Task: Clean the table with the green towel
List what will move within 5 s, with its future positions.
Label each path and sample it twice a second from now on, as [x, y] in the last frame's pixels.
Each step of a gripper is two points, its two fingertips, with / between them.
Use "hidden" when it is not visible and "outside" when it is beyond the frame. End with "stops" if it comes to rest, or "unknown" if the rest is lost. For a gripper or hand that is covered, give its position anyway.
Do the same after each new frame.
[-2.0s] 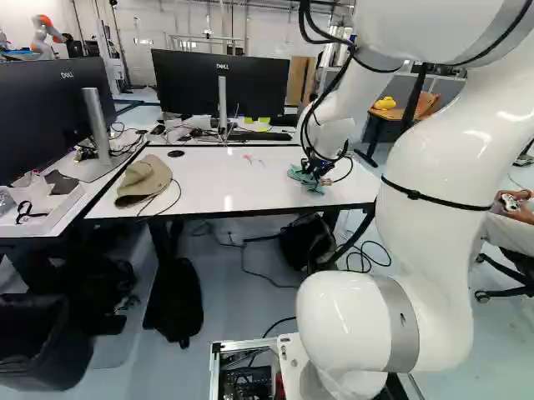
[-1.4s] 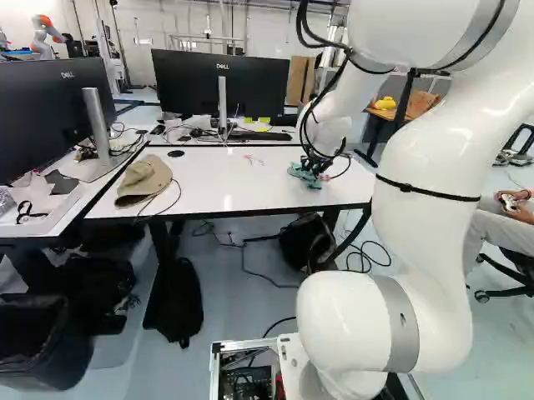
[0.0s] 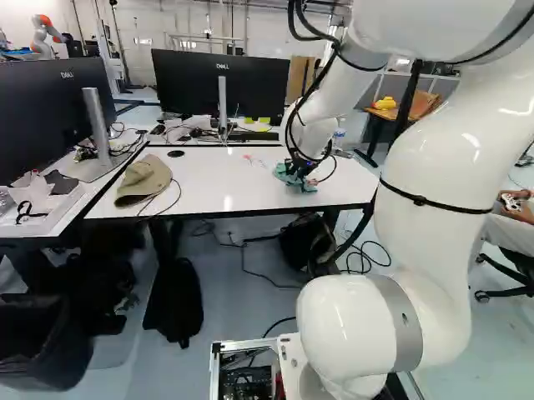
green towel: [293, 177] [297, 182] [307, 183] [317, 182] [326, 181] [325, 178] [318, 175] [310, 176] [306, 180] [309, 183] [316, 184]
robot's right gripper: [289, 181]/[295, 181] [295, 187]/[301, 187] [307, 189]/[313, 189] [319, 188]/[325, 189] [328, 185]/[334, 186] [326, 179]/[331, 180] [315, 176]/[320, 177] [305, 178]/[311, 179] [301, 184]/[307, 184] [307, 190]/[313, 190] [319, 190]/[325, 190]

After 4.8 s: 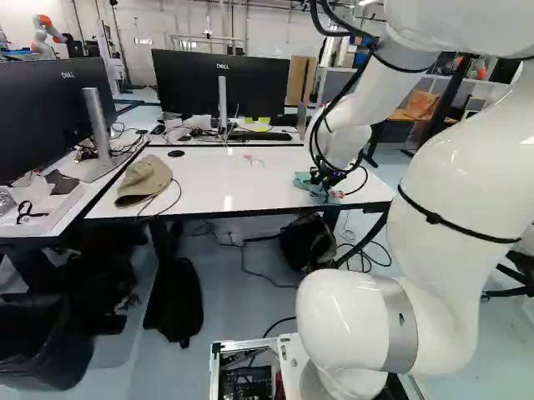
green towel: [313, 185] [321, 183] [320, 181] [307, 176] [296, 176] [288, 178] [280, 181] [277, 173] [270, 158] [260, 151] [253, 147]
robot's right gripper: [314, 190]/[321, 191] [323, 187]/[329, 188] [320, 181]/[326, 182] [309, 172]/[315, 173] [297, 173]/[303, 173] [286, 176]/[292, 176] [281, 177]/[287, 177] [278, 169]/[284, 169] [270, 155]/[276, 155] [261, 148]/[267, 147] [253, 143]/[259, 143]

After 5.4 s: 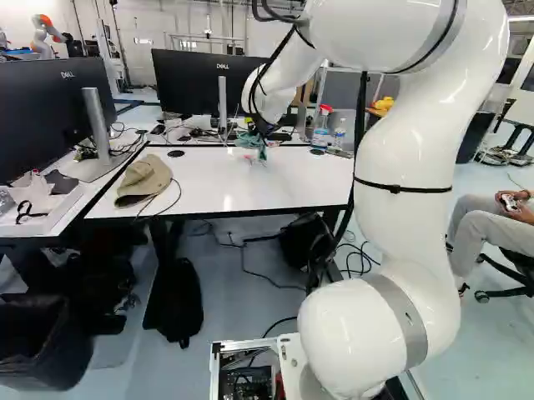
green towel: [252, 143] [256, 144] [259, 144] [261, 146] [261, 150] [262, 157] [261, 161] [261, 162] [263, 161] [267, 159] [267, 156]
robot's right gripper: [252, 140]/[258, 140] [256, 139]/[261, 139] [258, 140]/[263, 140] [263, 141]/[268, 141] [263, 147]/[268, 147] [262, 154]/[267, 154] [262, 162]/[267, 161] [262, 164]/[267, 164] [263, 166]/[268, 166] [269, 162]/[274, 162] [269, 158]/[273, 158]

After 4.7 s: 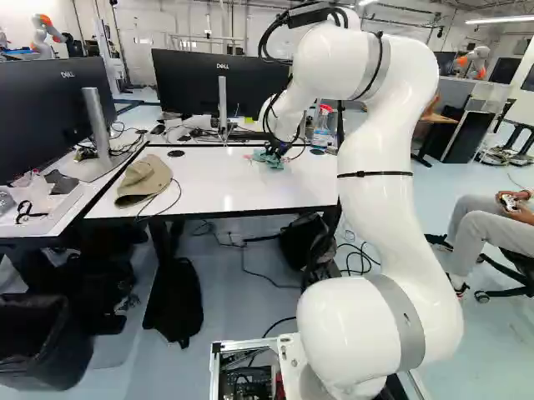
green towel: [268, 158] [265, 155] [260, 154] [255, 156] [252, 160] [252, 163] [256, 161] [260, 159] [255, 156] [250, 153] [241, 153]
robot's right gripper: [270, 160]/[274, 160] [267, 156]/[272, 156] [258, 155]/[263, 155] [252, 158]/[257, 158] [248, 162]/[253, 162] [250, 167]/[255, 166] [259, 165]/[264, 165] [261, 161]/[266, 160] [258, 156]/[262, 156] [249, 154]/[253, 154] [239, 154]/[243, 154]

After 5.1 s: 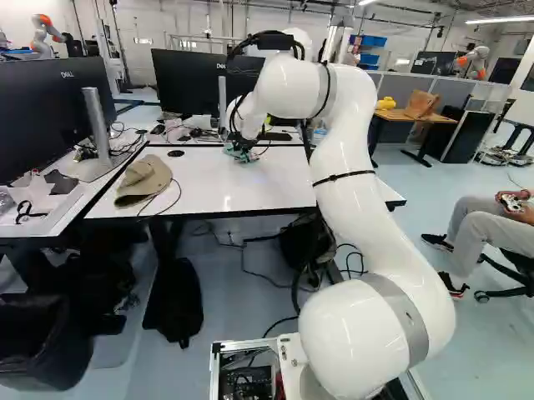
green towel: [239, 153] [238, 156] [244, 160] [252, 162] [258, 162] [263, 165] [268, 168] [272, 167] [275, 167] [270, 158] [262, 149]
robot's right gripper: [237, 155]/[242, 154] [236, 158]/[241, 158] [242, 163]/[247, 162] [252, 163]/[257, 163] [255, 163]/[260, 162] [259, 161]/[264, 161] [268, 165]/[273, 165] [278, 169]/[283, 169] [278, 166]/[283, 166] [271, 154]/[277, 154] [262, 146]/[267, 146]

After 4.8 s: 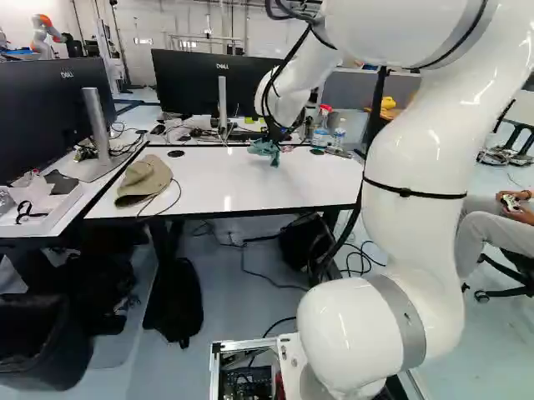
green towel: [265, 151] [256, 147] [248, 144] [246, 147] [244, 151] stops
robot's right gripper: [265, 147]/[271, 147] [256, 144]/[262, 143] [248, 140]/[253, 140] [245, 141]/[250, 140] [245, 148]/[249, 147] [245, 154]/[249, 154] [245, 157]/[249, 157] [245, 159]/[250, 158] [252, 158]/[257, 157] [253, 154]/[257, 154] [245, 155]/[249, 155]

